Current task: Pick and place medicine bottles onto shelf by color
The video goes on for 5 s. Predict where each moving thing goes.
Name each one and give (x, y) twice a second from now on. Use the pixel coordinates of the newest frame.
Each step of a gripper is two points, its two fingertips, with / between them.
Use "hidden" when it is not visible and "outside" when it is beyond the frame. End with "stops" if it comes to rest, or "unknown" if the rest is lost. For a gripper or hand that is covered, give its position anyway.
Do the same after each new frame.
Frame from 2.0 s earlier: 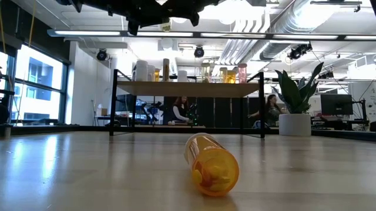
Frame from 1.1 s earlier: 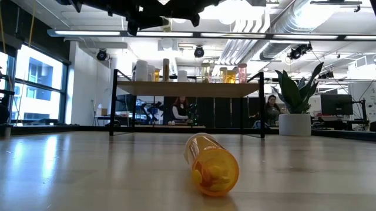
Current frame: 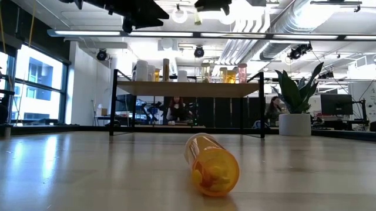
clear bottle with yellow-green pills: (199, 15) (193, 38) (187, 45) (186, 50) (184, 49) (183, 47) (182, 57) (181, 66) (181, 70) stops
robot's left gripper: (163, 23)/(169, 17) (163, 23)/(169, 17) (163, 23)/(169, 18) (163, 23)/(169, 17) (163, 24)/(168, 17) (153, 13)/(158, 7) (150, 16)/(156, 10) stops
robot's right gripper: (194, 7)/(196, 11) (190, 28)/(192, 32) (183, 35)/(186, 38) (180, 41)/(184, 43) (180, 44)/(184, 47) (178, 39)/(183, 42) (177, 48)/(183, 50) (175, 59)/(181, 61) (177, 62)/(183, 64) stops

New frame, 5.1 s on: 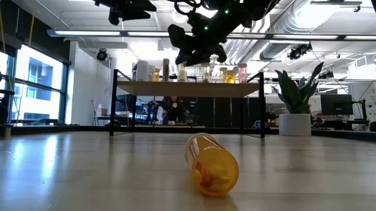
orange pill bottle with white cap: (212, 164) (212, 164) (212, 164) (212, 164) (212, 164) (212, 164) (212, 164) (212, 164) (212, 164) (215, 164) (220, 161)
robot's left gripper: (151, 16)/(156, 10) (151, 16)/(156, 10) (151, 16)/(156, 10) (151, 16)/(156, 10) (149, 18)/(154, 12) (134, 21)/(138, 14) (132, 27)/(134, 15) (125, 29)/(126, 15) (121, 31)/(122, 17) (120, 33)/(121, 20) (118, 36)/(120, 23)
robot's right gripper: (177, 63)/(183, 65) (177, 64)/(184, 65) (176, 62)/(185, 65) (173, 57)/(183, 60) (170, 41)/(179, 44) (170, 18)/(180, 25) (167, 8)/(180, 22) (169, 15)/(191, 34) (179, 59)/(216, 81) (194, 140)/(238, 155) (210, 178)/(243, 186)

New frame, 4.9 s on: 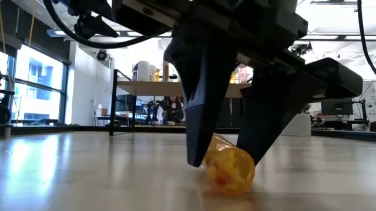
orange pill bottle with white cap: (226, 163) (196, 152) (131, 81) (101, 31) (97, 21) (99, 27) (100, 30) (100, 31) (100, 31) (102, 34) (104, 41)
robot's left gripper: (118, 36)/(120, 23) (115, 38)/(116, 26) (98, 40)/(96, 28) (85, 26)/(77, 7) (88, 26)/(76, 5) (97, 22)/(79, 1) (101, 38)/(86, 19) (106, 35)/(96, 20) (105, 32)/(98, 24) (106, 34)/(99, 25) (107, 44)/(102, 36)
robot's right gripper: (205, 177)/(245, 185) (206, 173)/(225, 176) (117, 83)/(130, 90) (89, 20)/(98, 29) (93, 24)/(101, 31) (99, 33)/(105, 39) (97, 32)/(103, 38) (98, 33)/(104, 39) (98, 33)/(103, 39) (97, 32)/(107, 43) (117, 18)/(128, 31)

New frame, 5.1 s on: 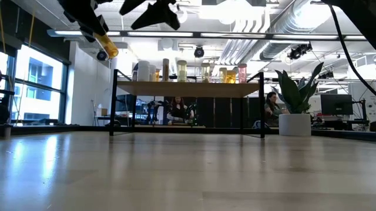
orange pill bottle with white cap: (104, 42) (110, 35) (120, 45) (124, 56) (127, 67) (128, 71) stops
robot's left gripper: (108, 42)/(104, 36) (111, 34)/(111, 31) (121, 42)/(122, 40) (127, 60)/(128, 59) (129, 69)/(130, 68) (130, 69)/(130, 68) (131, 69)/(131, 68) (135, 57)/(135, 56) (130, 26)/(131, 21) (115, 14)/(113, 4) (100, 32)/(94, 21)
robot's right gripper: (123, 16)/(133, 29) (145, 22)/(153, 31) (157, 32)/(164, 39) (169, 41)/(175, 46) (174, 43)/(180, 48) (175, 44)/(181, 49) (175, 45)/(182, 49) (175, 45)/(182, 49) (174, 38)/(180, 43) (160, 15)/(166, 22) (156, 9)/(163, 18)

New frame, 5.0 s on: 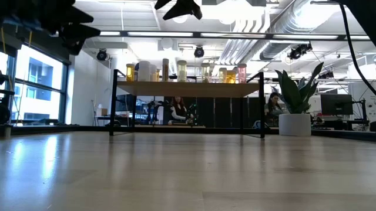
robot's left gripper: (100, 32)/(94, 21) (102, 45)/(95, 34) (102, 61)/(96, 50) (102, 70)/(97, 61) stops
robot's right gripper: (156, 9)/(163, 18) outside outside (277, 3)/(278, 14) (278, 25)/(276, 38) (285, 54)/(282, 66) (292, 58)/(289, 69) stops

